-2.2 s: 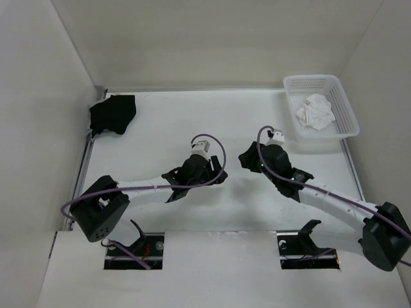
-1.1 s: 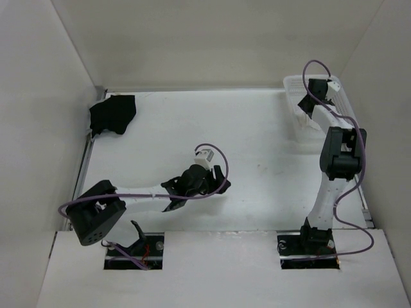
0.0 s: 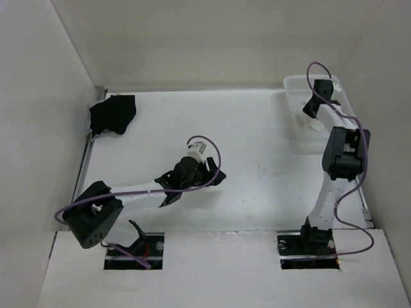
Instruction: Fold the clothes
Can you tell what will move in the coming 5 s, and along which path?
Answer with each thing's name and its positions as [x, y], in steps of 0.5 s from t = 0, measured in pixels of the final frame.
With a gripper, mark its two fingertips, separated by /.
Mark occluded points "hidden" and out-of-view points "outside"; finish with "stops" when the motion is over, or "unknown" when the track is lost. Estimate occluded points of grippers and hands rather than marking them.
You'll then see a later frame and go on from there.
white tank top: [316, 112] [282, 94] [234, 167] [222, 179] [222, 179] [222, 179] [222, 179] [222, 177] [217, 168] [205, 159] [202, 155]
robot's left gripper: [215, 175]/[225, 175] [196, 154]/[205, 151] [160, 150]/[168, 144] [185, 176]/[195, 173] [202, 193]/[208, 193] [209, 204]/[216, 203] [209, 208]/[214, 207] [209, 208]/[211, 208] [184, 160]/[185, 159] [108, 108]/[109, 107] [143, 122]/[144, 121]
robot's right gripper: [311, 112]/[311, 112] [311, 45]/[311, 45] [229, 108]/[233, 109] [226, 150]/[226, 150] [238, 220]/[244, 220] [238, 220]/[246, 221] [233, 214]/[235, 215] [236, 213]/[236, 213] [256, 176]/[256, 176] [295, 118]/[295, 118] [249, 119]/[249, 119]

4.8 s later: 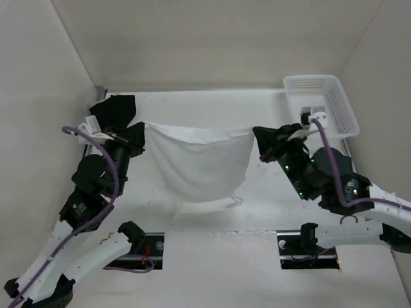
white tank top: [199, 160] [205, 102] [207, 81] [206, 118] [206, 155] [204, 171] [202, 163] [200, 156] stops
robot's left gripper: [141, 122]/[143, 121] [154, 73]/[155, 72] [156, 83]/[157, 82] [166, 169]/[167, 169] [161, 188]/[162, 187] [155, 152]/[156, 151] [164, 127]/[164, 126] [153, 133]/[159, 125] [149, 170]/[156, 163] [156, 172]/[160, 167] [158, 171]/[160, 169]
robot's right gripper: [254, 125]/[254, 125] [240, 48]/[240, 48] [244, 81]/[244, 81] [238, 185]/[238, 185] [241, 217]/[241, 217] [245, 156]/[245, 156] [237, 131]/[237, 131] [238, 130]/[241, 132] [237, 173]/[244, 174] [233, 174]/[237, 175] [237, 173]/[238, 174]

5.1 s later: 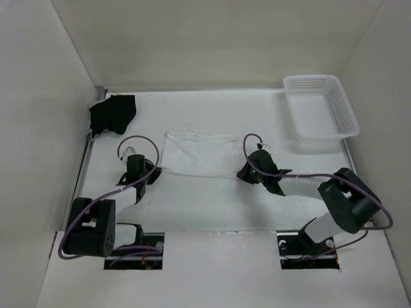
white tank top: [200, 155] [194, 176] [189, 200] [208, 191] [209, 174] [206, 173] [206, 173] [209, 176] stops
robot's left gripper: [159, 169]/[160, 168] [142, 151]/[143, 150] [138, 175]/[139, 175] [159, 164]/[160, 163] [167, 143]/[168, 142] [162, 149]/[163, 149] [158, 168]/[159, 167] [156, 177]/[157, 176] [158, 171]/[159, 170] [192, 172]/[194, 171] [181, 174]/[184, 172]
robot's right gripper: [238, 174]/[238, 174] [247, 173]/[247, 173] [242, 204]/[242, 204] [252, 168]/[252, 168] [249, 151]/[249, 151] [251, 151]/[251, 151] [247, 172]/[247, 172] [246, 185]/[246, 185] [251, 194]/[254, 195] [246, 195]/[250, 196] [246, 194]/[246, 194]

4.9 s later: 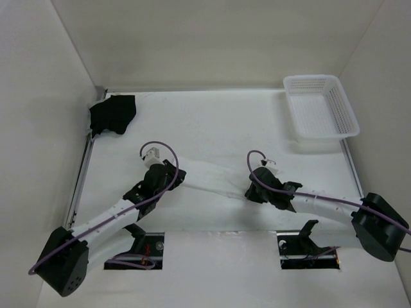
robot's left gripper: [181, 174]/[184, 172] [164, 181]/[170, 176] [167, 178]/[173, 175] [163, 170]/[165, 168] [171, 180]/[175, 178] [223, 196]/[228, 195] [229, 199]/[234, 197] [226, 203]/[231, 201] [230, 201]/[233, 200] [230, 204]/[232, 203] [232, 209]/[233, 208]
robot's right gripper: [246, 194]/[246, 194] [240, 201]/[241, 201] [240, 199]/[246, 200] [251, 193]/[251, 193] [247, 186]/[251, 188] [244, 181]/[247, 183] [244, 180]/[247, 182] [244, 182]/[247, 183] [244, 184]/[247, 185] stops

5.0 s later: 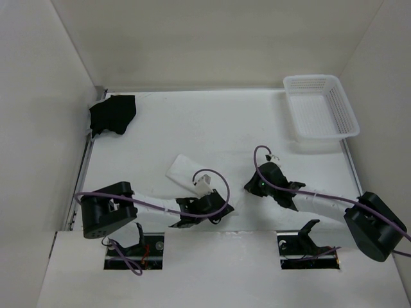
white tank top: [206, 184] [207, 184] [207, 185] [208, 186] [208, 187] [209, 189] [205, 192] [202, 194] [199, 193] stops
robot's left gripper: [232, 209]/[233, 208] [231, 214]/[235, 212] [204, 175]/[208, 173] [195, 170]/[199, 168] [210, 187]/[214, 186] [225, 201]/[229, 200] [193, 176]/[197, 174] [170, 177]/[173, 174] [163, 176]/[167, 173] [188, 182]/[193, 180] [177, 188]/[182, 185]
robot's right gripper: [245, 186]/[245, 186] [247, 185]/[249, 186] [238, 202]/[238, 202] [240, 200]/[246, 203] [238, 200]/[242, 202] [245, 197]/[245, 197] [231, 189]/[231, 189] [200, 179]/[200, 179] [179, 183]/[187, 183] [202, 187]/[202, 187] [201, 184]/[202, 184]

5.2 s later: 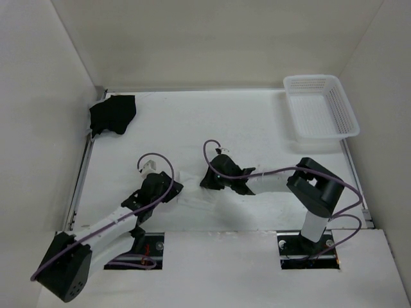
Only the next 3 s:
white tank top: [198, 192] [198, 192] [203, 188] [188, 161] [152, 111] [117, 109] [116, 109]
robot's left gripper: [177, 188]/[182, 185] [172, 198]/[184, 191] [189, 191]/[193, 188] [200, 144]/[201, 143] [146, 89]/[147, 88] [97, 136]/[99, 125] [143, 137]/[151, 126]
robot's right gripper: [201, 184]/[202, 184] [201, 172]/[209, 173] [207, 171]/[214, 171] [230, 167]/[236, 168] [236, 169]/[243, 170] [229, 179]/[235, 179] [225, 182]/[240, 181]

